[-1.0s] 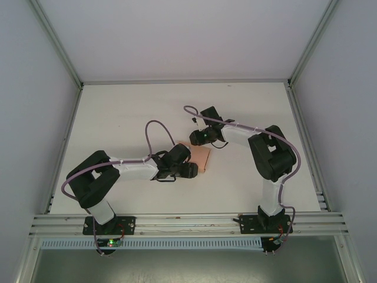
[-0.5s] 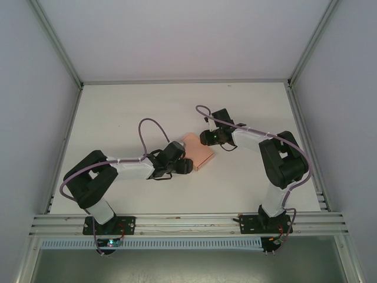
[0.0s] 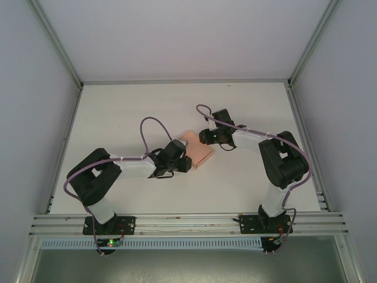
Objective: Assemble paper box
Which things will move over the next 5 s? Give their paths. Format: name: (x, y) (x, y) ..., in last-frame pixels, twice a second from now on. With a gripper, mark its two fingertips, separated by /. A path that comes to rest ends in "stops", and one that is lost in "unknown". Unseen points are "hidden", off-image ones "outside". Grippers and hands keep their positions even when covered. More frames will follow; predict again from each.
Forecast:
robot's left gripper: (187, 159)/(191, 160) (181, 154)/(183, 154) (170, 149)/(174, 149) (180, 144)/(181, 144) (184, 142)/(184, 142) (185, 138)/(185, 138) (184, 139)/(184, 139) (179, 149)/(181, 149) (183, 158)/(183, 158) (190, 164)/(190, 164) (191, 163)/(191, 163)
robot's right gripper: (200, 136)/(205, 135) (209, 137)/(212, 137) (213, 131)/(216, 130) (210, 139)/(211, 139) (205, 137)/(205, 137) (205, 136)/(206, 136) (208, 136)/(208, 136) (210, 137)/(211, 137) (215, 142)/(217, 142) (212, 149)/(213, 148) (211, 149)/(211, 149)

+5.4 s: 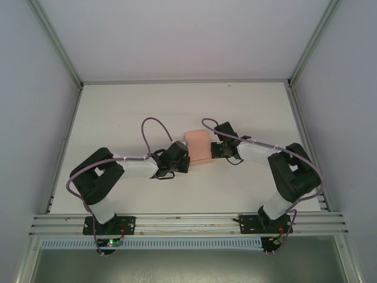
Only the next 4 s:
robot's left gripper: (188, 160)/(188, 160) (175, 153)/(178, 153) (182, 136)/(183, 136) (188, 143)/(188, 143) (188, 144)/(188, 144) (181, 141)/(182, 141) (121, 128)/(142, 122) (102, 142)/(122, 137) (104, 133)/(125, 129)
robot's right gripper: (214, 149)/(215, 148) (219, 141)/(222, 141) (213, 136)/(215, 136) (210, 134)/(211, 135) (209, 134)/(210, 134) (209, 133)/(211, 132) (232, 99)/(252, 100) (244, 129)/(265, 129) (246, 129)/(266, 129)

